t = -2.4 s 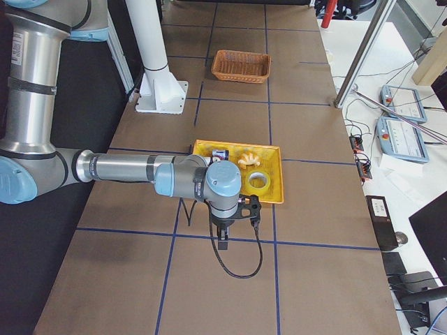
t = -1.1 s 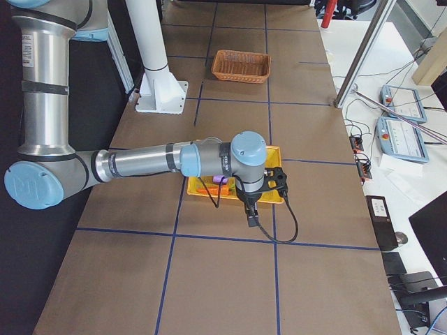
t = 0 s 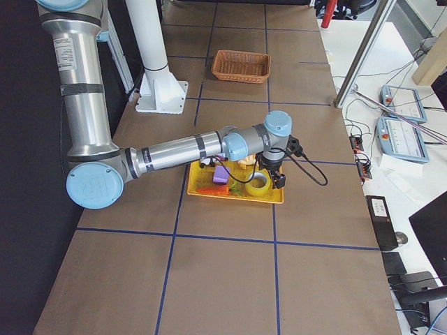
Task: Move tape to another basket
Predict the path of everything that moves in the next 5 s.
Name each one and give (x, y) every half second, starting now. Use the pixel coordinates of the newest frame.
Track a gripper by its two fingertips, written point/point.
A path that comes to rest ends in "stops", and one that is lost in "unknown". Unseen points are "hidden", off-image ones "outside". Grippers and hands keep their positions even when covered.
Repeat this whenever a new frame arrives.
yellow tape roll: (258, 183) (258, 183) (258, 183) (258, 183) (258, 183) (258, 183) (260, 182) (261, 177) (266, 152) (268, 128) (261, 108)
robot's left gripper: outside outside outside outside outside outside outside outside outside outside/(260, 2) (260, 15)/(259, 16)
robot's right gripper: (262, 170)/(274, 187) (261, 174)/(273, 191) (258, 180)/(270, 196) (257, 180)/(268, 196) (256, 182)/(267, 198) (257, 186)/(264, 197) (260, 191)/(262, 194) (267, 183)/(269, 186) (272, 157)/(272, 160) (268, 135)/(268, 139) (261, 119)/(261, 123)

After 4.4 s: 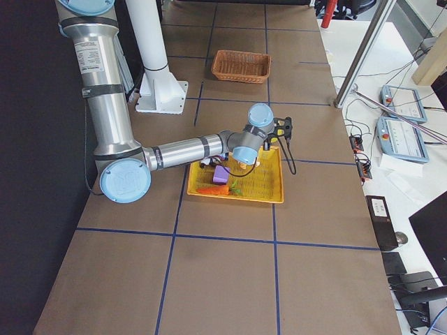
yellow tape roll: (270, 133) (262, 112) (252, 99) (238, 83) (223, 66) (215, 51) (208, 40) (206, 38) (205, 36) stops
robot's left gripper: outside (261, 12)/(259, 14) (255, 22)/(255, 19) (239, 34)/(241, 26) (231, 31)/(234, 19) (220, 31)/(224, 14) (212, 28)/(218, 9) (209, 30)/(215, 11) stops
robot's right gripper: (269, 139)/(269, 143) (263, 122)/(263, 126) (253, 108)/(254, 112) (242, 96)/(242, 99) (226, 74)/(227, 78) (213, 52)/(213, 56) (211, 47)/(211, 51) (209, 45)/(209, 49) (206, 43)/(207, 47) stops

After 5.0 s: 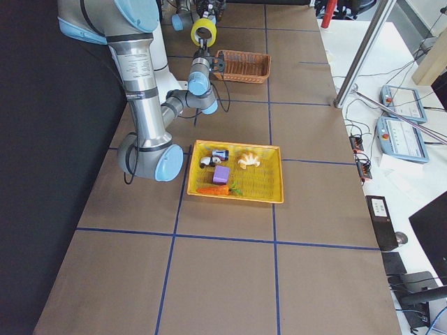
yellow tape roll: (203, 33) (203, 33) (203, 33) (203, 33) (201, 32) (201, 31) (203, 30) (205, 28) (218, 38) (231, 50) (238, 59)
robot's left gripper: (207, 31)/(213, 11) (208, 32)/(214, 13) (207, 30)/(212, 15) (206, 28)/(208, 23) (206, 27)/(207, 23) (206, 25)/(207, 21) (207, 20)/(209, 16) (215, 25)/(217, 21) (223, 45)/(223, 42) (236, 58)/(236, 58) (243, 59)/(243, 61)
robot's right gripper: (206, 40)/(206, 44) (206, 40)/(206, 44) (206, 41)/(206, 44) (206, 38)/(206, 44) (205, 32)/(207, 49) (206, 33)/(207, 51) (209, 40)/(211, 58) (232, 56)/(231, 76) (254, 81)/(252, 101) (261, 113)/(262, 131) (259, 141)/(264, 159)

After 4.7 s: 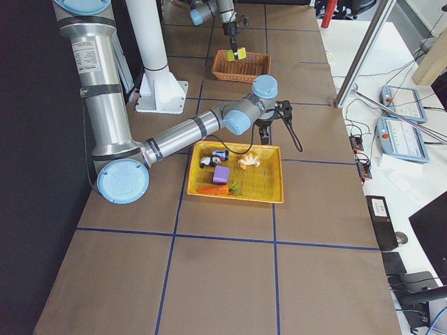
yellow tape roll: (236, 54) (240, 61) (243, 67) stops
robot's left gripper: (239, 59)/(239, 59) (244, 62)/(244, 64) (244, 61)/(243, 68) (252, 45)/(248, 52) (261, 14)/(256, 21) outside outside outside outside stops
robot's right gripper: (261, 124)/(264, 142) (258, 146)/(264, 165) (256, 149)/(261, 168) (249, 164)/(255, 184) (235, 191)/(240, 214) (228, 203)/(230, 227) stops

